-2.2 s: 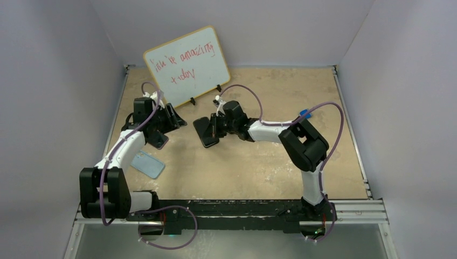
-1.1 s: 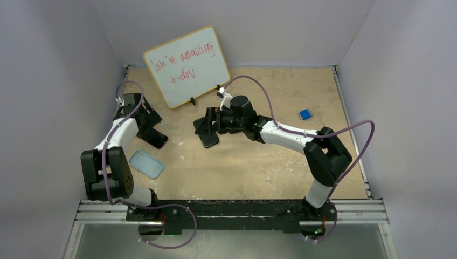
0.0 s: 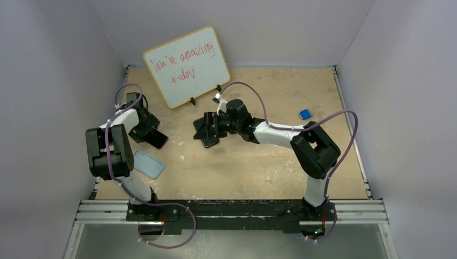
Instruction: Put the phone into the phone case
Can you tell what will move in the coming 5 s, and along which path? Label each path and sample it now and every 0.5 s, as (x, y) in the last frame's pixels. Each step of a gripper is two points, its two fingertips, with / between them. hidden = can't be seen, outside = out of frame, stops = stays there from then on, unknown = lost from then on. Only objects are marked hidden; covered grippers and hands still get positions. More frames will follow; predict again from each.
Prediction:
black phone with purple edge: (155, 137) (156, 136) (164, 136) (177, 138) (184, 144) (187, 148) (187, 150) (191, 147) (193, 141) (198, 142) (201, 139)
robot's left gripper: (143, 140)/(155, 128) (144, 137)/(157, 126) (152, 133)/(165, 125) (169, 135)/(183, 128) (179, 140)/(192, 134) (183, 143)/(194, 137) (177, 146)/(190, 139) (161, 138)/(176, 129) (147, 152)/(155, 146) (151, 159)/(156, 154) (154, 158)/(156, 156)
robot's right gripper: (195, 137)/(207, 135) (194, 136)/(206, 134) (195, 138)/(207, 138) (199, 144)/(211, 146) (192, 145)/(199, 145) (190, 148)/(194, 148) (189, 151)/(189, 151) (195, 152)/(195, 152) (197, 144)/(197, 144) (202, 145)/(202, 145) (205, 146)/(205, 146)

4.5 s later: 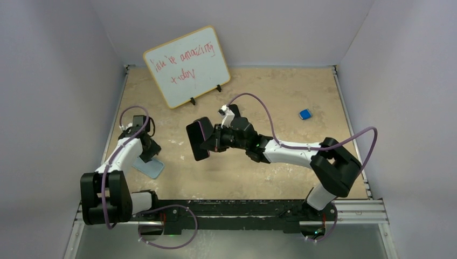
black phone with purple edge: (198, 142) (201, 139) (211, 137) (233, 136) (247, 137) (246, 147) (235, 156) (229, 162) (225, 168) (224, 170) (223, 172)
light blue phone case: (148, 165) (148, 164) (156, 161) (185, 159) (206, 166) (214, 172) (214, 172) (216, 173) (220, 175) stops
robot's left gripper: (151, 158)/(156, 154) (154, 158)/(156, 156) (162, 155)/(163, 154) (191, 154)/(191, 154) (216, 173)/(217, 173) (220, 156)/(230, 155) (202, 165)/(211, 164) (211, 177)/(218, 175) (208, 172)/(215, 170) (207, 173)/(215, 171) (210, 175)/(216, 173)
robot's right gripper: (202, 145)/(202, 145) (205, 146)/(205, 146) (212, 142)/(212, 142) (239, 140)/(239, 140) (252, 143)/(252, 143) (248, 153)/(249, 153) (237, 159)/(237, 159) (230, 167)/(230, 167) (229, 173)/(229, 173) (225, 176)/(225, 176) (222, 178)/(224, 178)

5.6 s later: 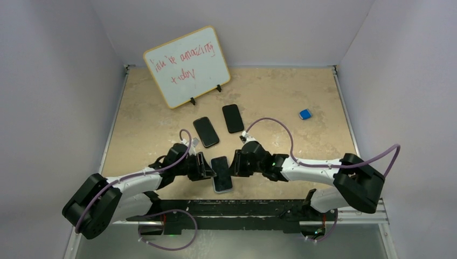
black phone with purple edge: (221, 173) (221, 173) (221, 173) (221, 173) (219, 173) (218, 173) (216, 173) (217, 169) (217, 166) (219, 160) (221, 157)
light blue phone case: (222, 175) (222, 175) (222, 175) (222, 175) (220, 175) (219, 174) (218, 174) (217, 170) (217, 166) (219, 160) (221, 157)
robot's left gripper: (211, 176)/(216, 174) (212, 176)/(216, 174) (212, 175)/(216, 173) (212, 177)/(215, 175) (211, 177)/(213, 176) (210, 178)/(213, 176) (210, 178)/(213, 177) (209, 178)/(212, 177) (208, 168)/(217, 166) (216, 156)/(221, 157) (219, 157)/(219, 157)
robot's right gripper: (227, 173)/(230, 173) (227, 172)/(228, 172) (225, 167)/(234, 167) (222, 171)/(237, 172) (215, 170)/(227, 172) (212, 166)/(220, 170) (217, 170)/(219, 171) (218, 171)/(219, 171) (220, 166)/(220, 166) (227, 155)/(228, 155) (226, 156)/(226, 156)

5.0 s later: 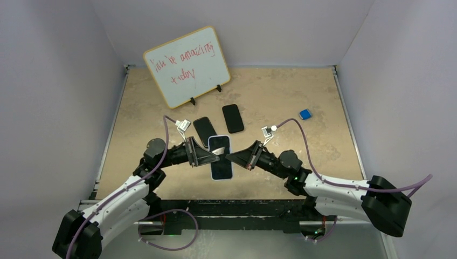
black phone with purple edge: (221, 157) (221, 157) (221, 156) (221, 158) (222, 164) (222, 169) (222, 171) (222, 172) (222, 174) (223, 175) (227, 171)
light blue phone case: (221, 157) (221, 157) (221, 156) (221, 158) (222, 164) (222, 169) (222, 171) (222, 172) (222, 174) (223, 175) (227, 171)
robot's left gripper: (219, 158)/(219, 158) (219, 156)/(219, 157) (219, 156)/(219, 157) (218, 157)/(219, 157) (220, 163)/(220, 164) (219, 169)/(219, 170) (219, 170)/(219, 171) (219, 170)/(219, 171) (218, 158)/(220, 161) (219, 159)/(220, 160) (205, 146)/(218, 151)
robot's right gripper: (226, 156)/(226, 156) (225, 161)/(228, 161) (224, 170)/(224, 170) (225, 170)/(226, 171) (224, 166)/(230, 164) (222, 159)/(228, 154) (223, 156)/(227, 154) (226, 155)/(226, 155) (225, 159)/(225, 159) (226, 159)/(226, 159) (233, 153)/(233, 153)

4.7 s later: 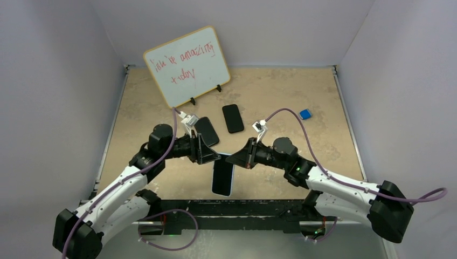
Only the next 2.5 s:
robot's left gripper: (214, 152)/(220, 156) (201, 148)/(215, 153) (199, 148)/(214, 153) (198, 149)/(213, 154) (197, 144)/(213, 149) (191, 134)/(209, 139)
robot's right gripper: (227, 158)/(228, 158) (231, 153)/(232, 153) (224, 151)/(225, 151) (223, 150)/(230, 151) (227, 142)/(239, 142) (247, 131)/(264, 130)

